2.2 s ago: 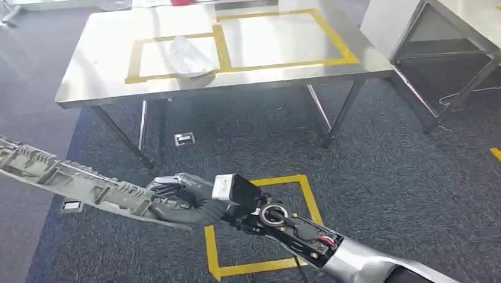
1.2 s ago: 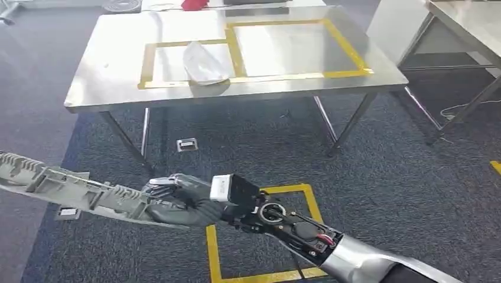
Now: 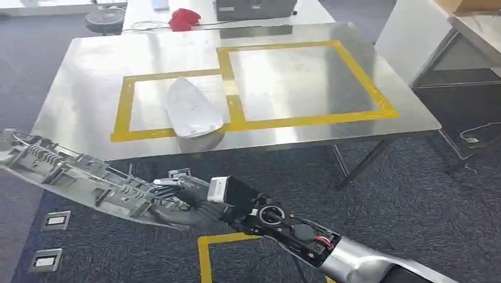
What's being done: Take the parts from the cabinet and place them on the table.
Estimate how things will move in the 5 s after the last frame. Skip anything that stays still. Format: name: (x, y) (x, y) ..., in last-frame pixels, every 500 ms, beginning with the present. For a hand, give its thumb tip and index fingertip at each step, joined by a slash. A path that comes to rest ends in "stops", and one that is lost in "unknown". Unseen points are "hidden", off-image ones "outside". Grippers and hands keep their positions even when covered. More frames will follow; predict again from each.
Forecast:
grey wheel cover: (77, 178) (68, 188) (67, 188) (68, 186) (71, 180) (68, 185) (88, 162) (182, 48) (186, 45) (227, 65) (267, 85)
white plastic mirror cover: (192, 109) (188, 112) (190, 114) (181, 123) (164, 139) (173, 151) (172, 151) (182, 138) (179, 132) (180, 135) (182, 138)
right robot hand: (150, 209)/(149, 192) (148, 209)/(144, 191) (147, 209)/(143, 191) (147, 209)/(144, 191) (148, 208)/(146, 191) (147, 209)/(144, 192) (158, 187)/(158, 169) (213, 88)/(222, 70) (214, 73)/(225, 59) (224, 92)/(232, 77) (233, 110)/(240, 95)

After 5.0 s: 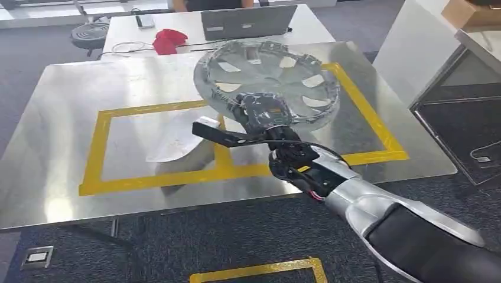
grey wheel cover: (267, 85) (288, 103) (292, 114) (289, 118) stops
white plastic mirror cover: (182, 138) (183, 135) (187, 131) (180, 130) (166, 129) (167, 132) (175, 132) (177, 133) (176, 133) stops
right robot hand: (233, 110)/(240, 95) (249, 125)/(254, 111) (259, 135)/(263, 117) (259, 139)/(260, 109) (253, 142)/(251, 94) (252, 139)/(261, 86) (272, 143)/(283, 78) (345, 155)/(358, 114) (433, 168)/(447, 161) (485, 177)/(500, 189) outside

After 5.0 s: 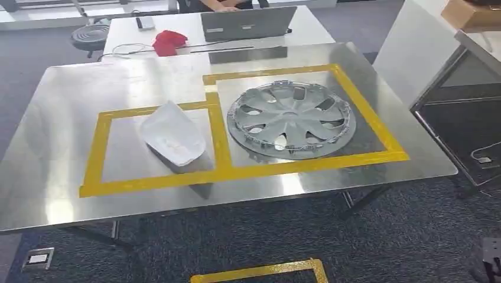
grey wheel cover: (292, 120) (292, 120) (293, 120) (293, 120) (288, 122) (264, 122) (244, 123) (224, 125) (212, 126) (186, 131) (167, 134)
white plastic mirror cover: (173, 134) (173, 134) (172, 134) (173, 135) (169, 138) (142, 142) (121, 149) (100, 157) (87, 165) (59, 180) (38, 192)

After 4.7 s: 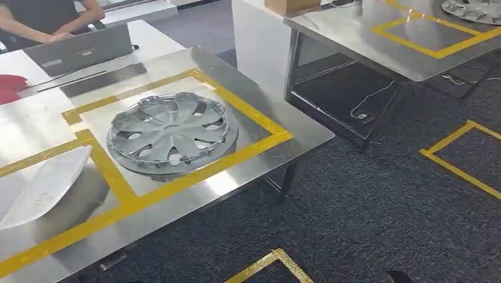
grey wheel cover: (173, 133) (164, 135) (141, 142) (113, 150) (84, 160) (59, 171) (28, 186) (12, 199) (6, 213) (6, 228) hidden
white plastic mirror cover: (45, 187) (33, 195) (17, 208) (5, 211) (1, 205) hidden hidden hidden hidden hidden hidden

